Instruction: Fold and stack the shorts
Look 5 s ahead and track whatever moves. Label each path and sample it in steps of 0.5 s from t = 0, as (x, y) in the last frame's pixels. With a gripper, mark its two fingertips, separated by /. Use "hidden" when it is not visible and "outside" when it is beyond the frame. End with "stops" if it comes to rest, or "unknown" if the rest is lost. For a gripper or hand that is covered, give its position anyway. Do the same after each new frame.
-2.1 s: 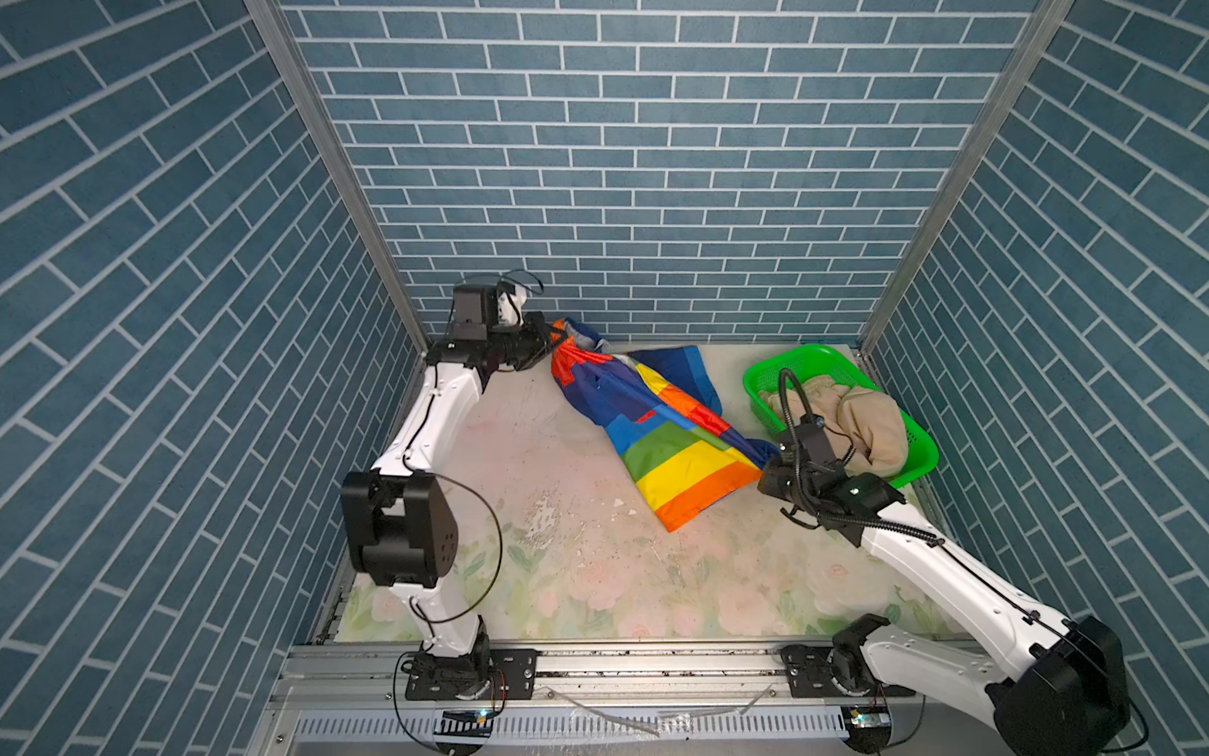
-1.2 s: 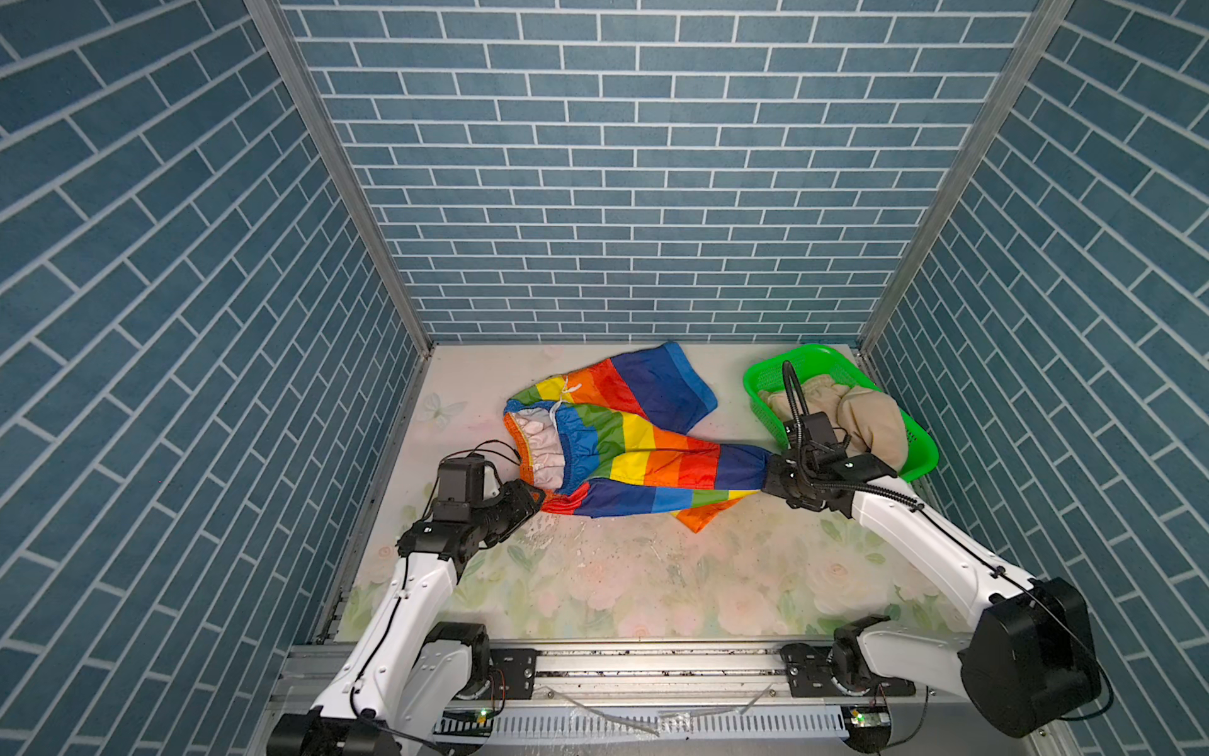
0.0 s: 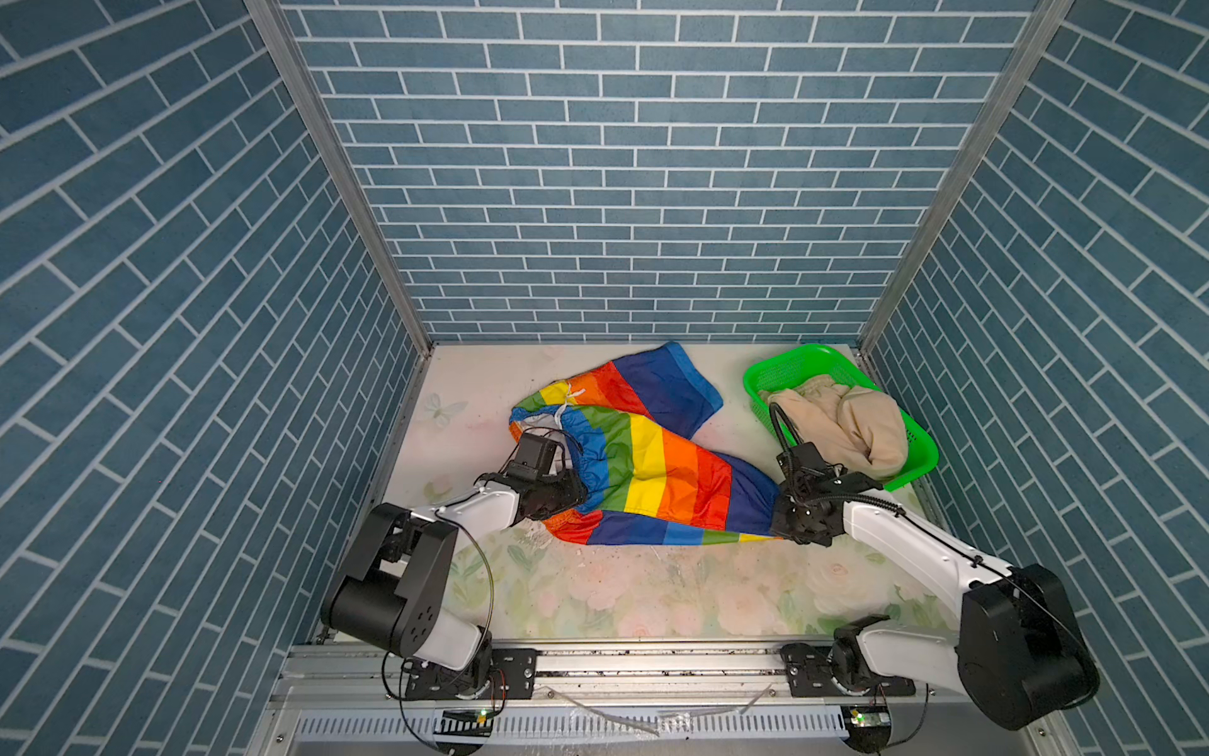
rainbow striped shorts: (642, 452) (644, 454) (644, 454) (642, 461) (634, 465) (640, 415) (635, 365) (621, 388) (610, 449) (626, 478) (627, 480)
robot's left gripper: (565, 502)/(587, 492) (589, 508)/(590, 507) (583, 490)/(584, 490) (567, 504)/(567, 504) (553, 551)/(553, 551) (553, 392)/(553, 392) (516, 224)/(516, 224) (536, 424)/(536, 424) (536, 539)/(537, 539) (523, 570)/(533, 558) (492, 541)/(518, 516)
robot's right gripper: (786, 530)/(786, 530) (783, 531)/(783, 531) (784, 531)/(784, 531) (785, 535)/(785, 535) (774, 514)/(774, 514) (722, 316)/(723, 316) (720, 228)/(720, 229) (721, 381)/(721, 381) (758, 481)/(758, 481) (772, 541)/(797, 558) (761, 452)/(771, 455)

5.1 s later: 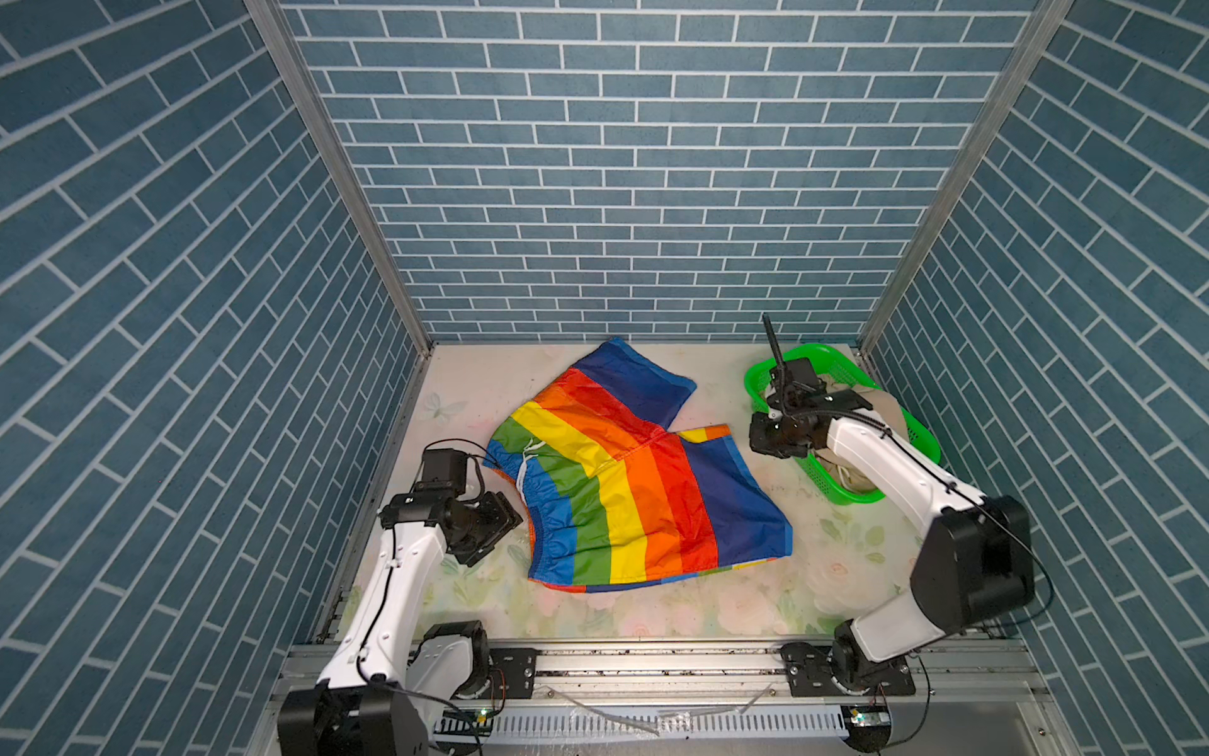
rainbow striped shorts: (627, 480) (628, 480) (631, 476) (627, 467) (606, 459) (596, 459) (595, 459) (595, 459) (595, 458) (595, 448) (597, 440)
robot's left gripper: (496, 545)/(522, 520) (512, 529)/(537, 506) (525, 514)/(536, 503) (532, 507)/(533, 506) (493, 470)/(498, 465) (466, 463)/(485, 447) (500, 547)/(517, 534) (496, 553)/(519, 536) (503, 540)/(511, 535) (505, 522)/(506, 521) (499, 494)/(500, 493)
robot's right gripper: (753, 444)/(760, 446) (719, 429)/(738, 430) (716, 422)/(716, 422) (717, 385)/(730, 385) (703, 409)/(731, 405) (705, 507)/(726, 495) (698, 565)/(720, 543) (696, 569)/(718, 546) (692, 553)/(696, 550) (701, 516)/(701, 516) (725, 461)/(725, 460)

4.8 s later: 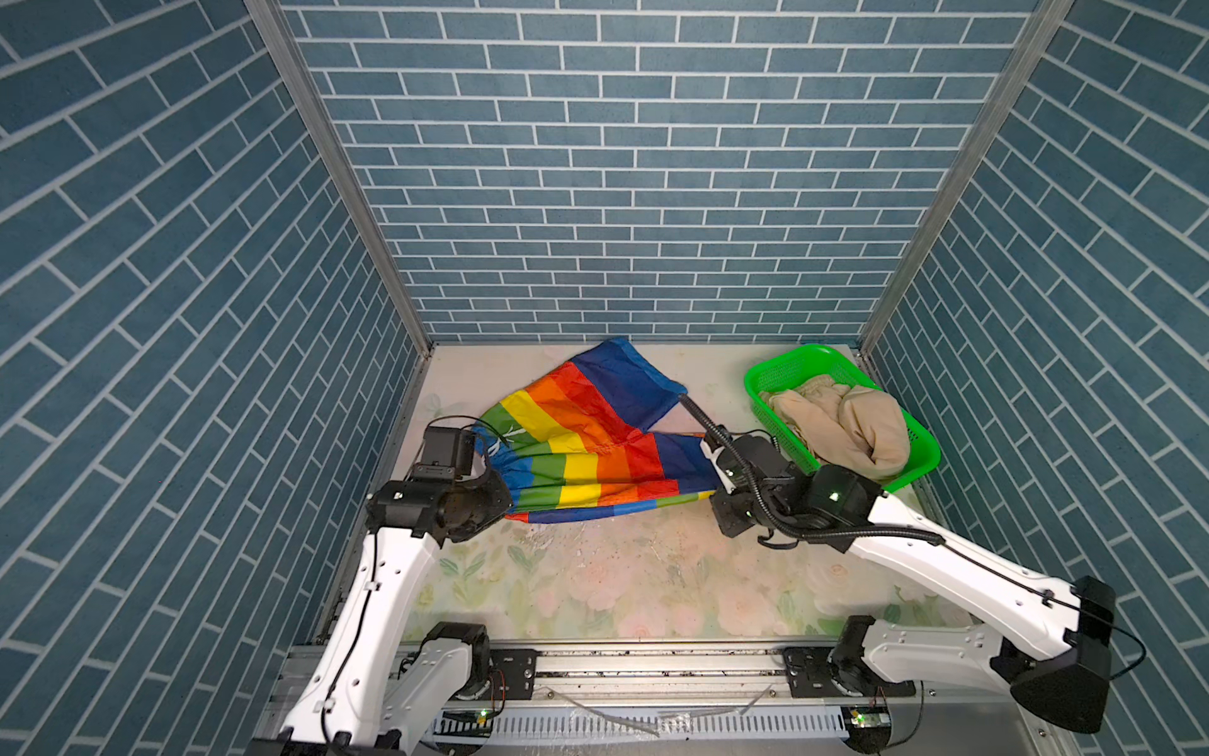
rainbow striped shorts: (595, 440) (599, 440) (593, 448) (582, 448) (570, 448) (565, 448) (568, 450) (572, 450) (571, 452) (592, 466) (623, 483)
robot's left gripper: (502, 506)/(503, 505) (489, 479)/(491, 478) (487, 488)/(488, 487) (480, 485)/(481, 484) (482, 487)/(483, 486) (469, 508)/(470, 507) (480, 510)/(482, 509) (482, 508)/(483, 507) (481, 510)/(483, 509) (503, 511)/(504, 510) (515, 493)/(516, 493)
robot's right gripper: (718, 495)/(719, 494) (703, 410)/(704, 409) (633, 358)/(634, 358) (598, 353)/(599, 353) (585, 355)/(585, 354) (623, 357)/(623, 356) (629, 367)/(637, 365) (640, 400)/(664, 398) (646, 426)/(663, 425) (683, 454)/(683, 454) (724, 497)/(748, 498)

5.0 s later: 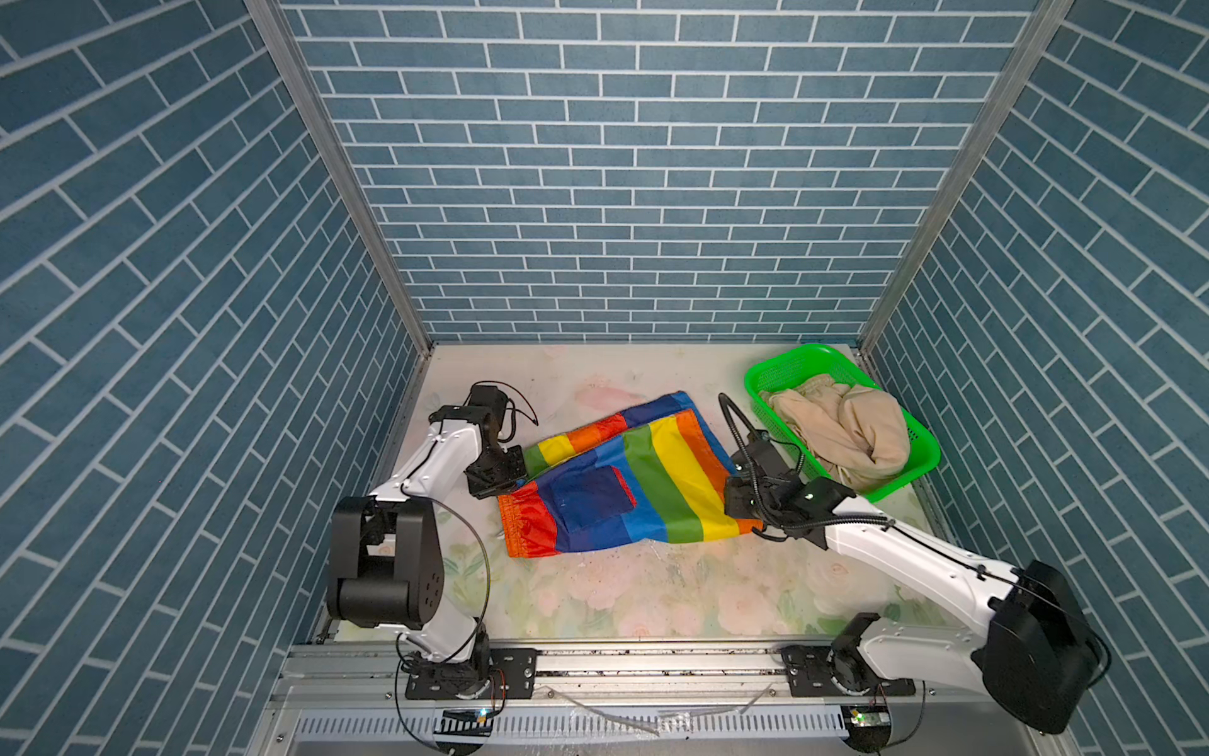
rainbow striped shorts: (625, 484) (623, 482) (621, 481) (622, 478) (633, 472) (638, 452) (637, 446) (629, 448) (622, 450) stops
robot's left gripper: (514, 491)/(515, 491) (506, 475)/(508, 475) (509, 482)/(511, 482) (510, 481)/(511, 480) (513, 470)/(514, 469) (512, 444)/(514, 443) (512, 455)/(514, 455) (511, 467)/(512, 466) (510, 474)/(512, 474) (497, 489)/(511, 477) (503, 475)/(504, 474)
robot's right gripper: (726, 491)/(753, 493) (697, 415)/(721, 414) (680, 428)/(698, 431) (688, 424)/(688, 425) (713, 390)/(713, 390) (731, 368)/(731, 368) (717, 338)/(718, 338) (692, 344)/(692, 344) (667, 344)/(667, 344) (657, 365)/(657, 365) (660, 362)/(660, 362)

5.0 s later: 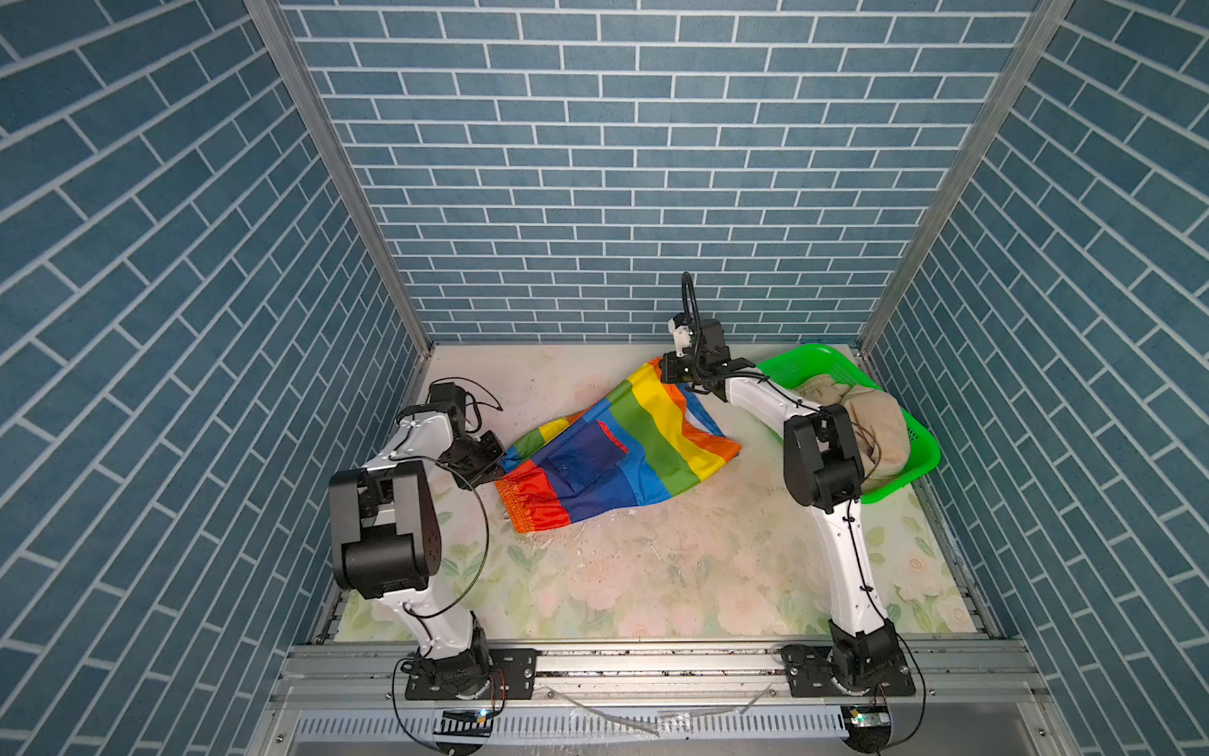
robot's left gripper: (503, 475)/(504, 474) (503, 451)/(505, 450) (502, 457)/(507, 453) (482, 445)/(504, 427) (488, 483)/(506, 469) (498, 493)/(514, 480) (501, 494)/(516, 482) (501, 494)/(516, 482) (503, 493)/(517, 481) (506, 490)/(523, 475) (507, 490)/(526, 474)
robot's right gripper: (660, 362)/(660, 362) (685, 339)/(685, 339) (670, 359)/(679, 359) (690, 365)/(700, 365) (677, 404)/(690, 404) (676, 410)/(692, 413) (682, 404)/(696, 409) (672, 392)/(679, 397) (687, 394)/(688, 394) (702, 391)/(703, 391) (703, 402)/(714, 407)

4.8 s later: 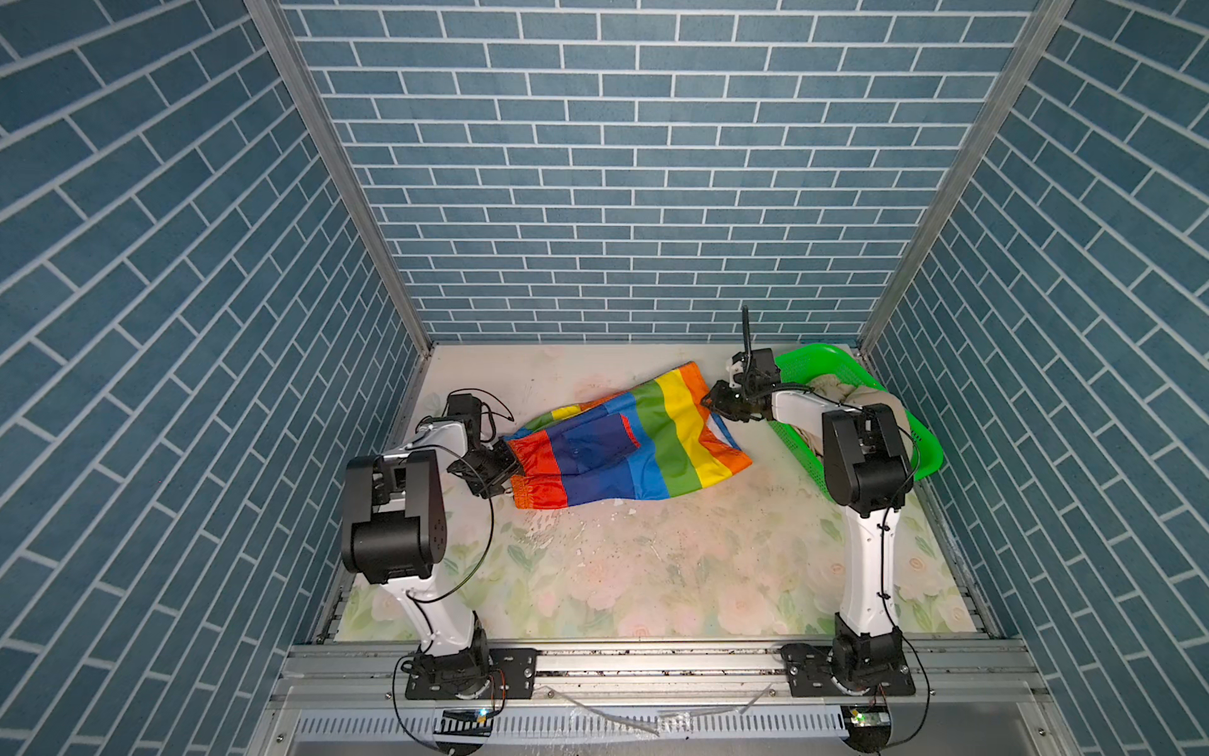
robot's right gripper: (701, 401)/(710, 405) (704, 410)/(716, 415) (696, 431)/(713, 435) (698, 436)/(703, 437) (728, 422)/(729, 423) (731, 437)/(744, 439) (731, 446)/(731, 447) (763, 427)/(763, 427) (728, 442)/(745, 443) (730, 450)/(731, 450) (752, 432)/(752, 432)

